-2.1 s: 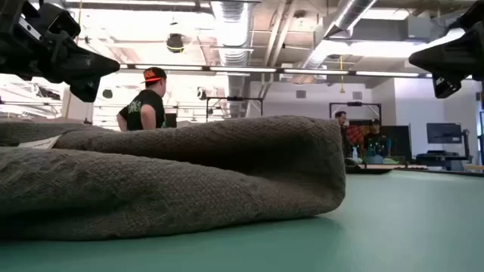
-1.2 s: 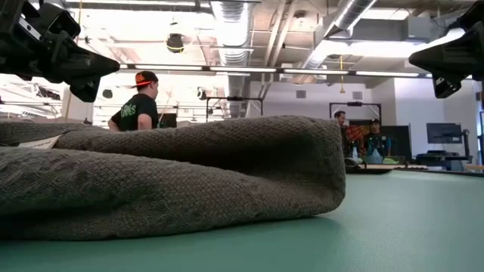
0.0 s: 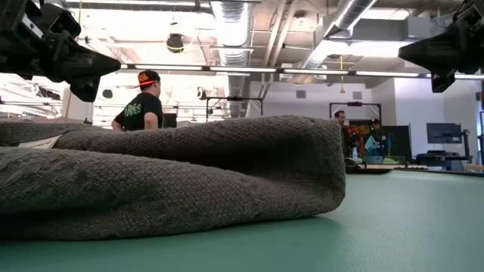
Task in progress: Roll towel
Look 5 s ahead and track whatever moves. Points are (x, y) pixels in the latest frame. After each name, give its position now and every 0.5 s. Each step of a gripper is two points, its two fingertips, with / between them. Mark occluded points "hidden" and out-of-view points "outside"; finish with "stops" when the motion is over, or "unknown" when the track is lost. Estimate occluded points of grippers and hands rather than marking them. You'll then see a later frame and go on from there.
grey woven towel: (163, 178) (163, 178) (163, 178) (163, 178) (163, 178) (163, 178) (163, 178) (163, 178) (165, 180) (160, 164) (153, 128)
robot's left gripper: (119, 64)/(119, 64) (116, 11)/(115, 9) outside (125, 36)/(108, 22) (115, 47)/(97, 33) (114, 51)/(95, 37) (114, 51)/(96, 37) (114, 51)/(96, 37) (114, 51)/(96, 37) (114, 51)/(96, 37) (113, 40)/(94, 22)
robot's right gripper: (399, 47)/(397, 50) (396, 12)/(394, 15) outside outside outside/(126, 18) (25, 44)/(58, 71) (71, 108)/(92, 117) (82, 120)/(97, 126) (87, 131)/(99, 136) (92, 143)/(93, 143) outside

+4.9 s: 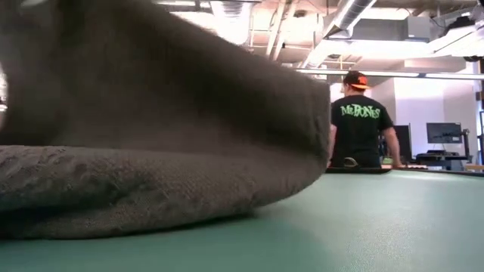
grey woven towel: (147, 128) (176, 126) (205, 123) (234, 121) (234, 120) (234, 120) (233, 119) (171, 105) (151, 105) (155, 110) (258, 82)
robot's left gripper: (113, 46)/(95, 29) (74, 20)/outside (100, 56)/(58, 27) (193, 77)/(162, 58) (263, 115)/(225, 97) (291, 131)/(253, 116) (289, 178)/(275, 175) (235, 87)/(235, 87) outside outside outside

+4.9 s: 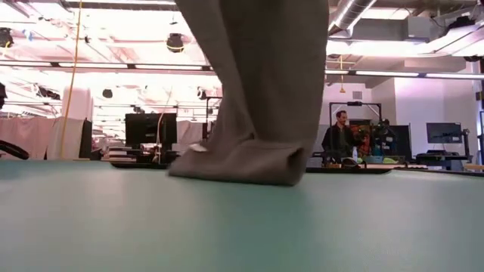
grey woven towel: (259, 83) (253, 76) (202, 78) (200, 88) (207, 104) (198, 119) (211, 135) (253, 147) (295, 174) stops
robot's left gripper: outside outside outside outside outside outside (169, 55)/(169, 55) (189, 78)/(189, 78) (169, 78)/(158, 69) (103, 95)/(75, 92) (116, 85)/(87, 82)
robot's right gripper: outside outside outside outside outside (263, 3)/(263, 3) (302, 63)/(302, 63) (354, 88)/(354, 88) (361, 70)/(368, 65) (363, 23)/(360, 32) (416, 53)/(421, 65)

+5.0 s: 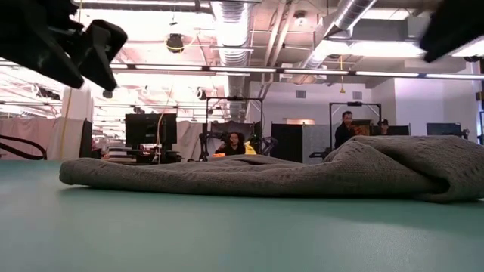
grey woven towel: (295, 174) (295, 174) (295, 174) (300, 171) (289, 167) (266, 162) (267, 168) (276, 176) (276, 176) (276, 176) (257, 144)
robot's left gripper: (116, 85)/(87, 82) (123, 117)/(96, 118) (135, 121)/(109, 122) (143, 185)/(128, 190) (116, 211)/(115, 211) (107, 179)/(107, 179) (81, 100)/(61, 95) (40, 158)/outside (56, 178)/(15, 192) (40, 186)/(16, 193) (75, 161)/(75, 161)
robot's right gripper: (416, 53)/(421, 65) (422, 117)/(431, 113) (423, 158)/(434, 156) (438, 153)/(439, 153) outside outside (472, 56)/(462, 59) (481, 132)/(436, 115) outside/(471, 132) outside/(453, 157) (461, 159)/(460, 159)

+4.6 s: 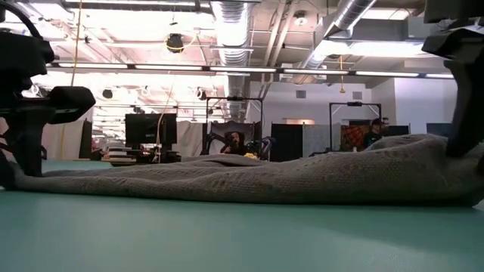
grey woven towel: (276, 176) (252, 136) (228, 95) (236, 48) (216, 77) (228, 104) (237, 128) (250, 177) (253, 188) stops
robot's left gripper: (37, 187)/(23, 192) (85, 143)/(85, 143) outside outside outside (141, 62)/(141, 62) (46, 131)/(46, 131) (20, 64)/outside (126, 78)/(121, 71) (154, 126)/(156, 124) (160, 159)/(159, 157)
robot's right gripper: outside/(454, 160) (441, 126)/(440, 126) outside outside outside (288, 7)/(288, 7) (401, 65)/(401, 65) (411, 7)/(409, 18) (337, 68)/(345, 62) (345, 68)/(351, 62) (353, 63)/(358, 58)

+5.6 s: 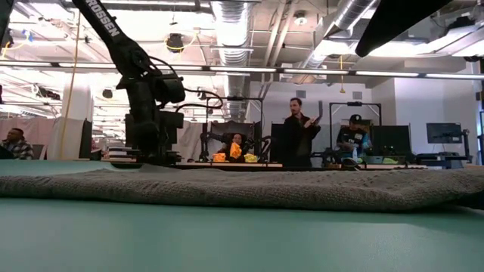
grey woven towel: (253, 188) (253, 188) (253, 188) (253, 188) (252, 187) (251, 187) (251, 187) (251, 187) (251, 187) (244, 184) (232, 180)
robot's left gripper: (161, 170)/(159, 171) (164, 164)/(161, 163) (159, 168)/(156, 167) (156, 173)/(152, 173) (154, 173)/(154, 173) (167, 146)/(167, 146) (182, 139)/(178, 140) (165, 165)/(162, 166) (160, 175)/(156, 177) (153, 179)/(153, 179) (155, 153)/(155, 153)

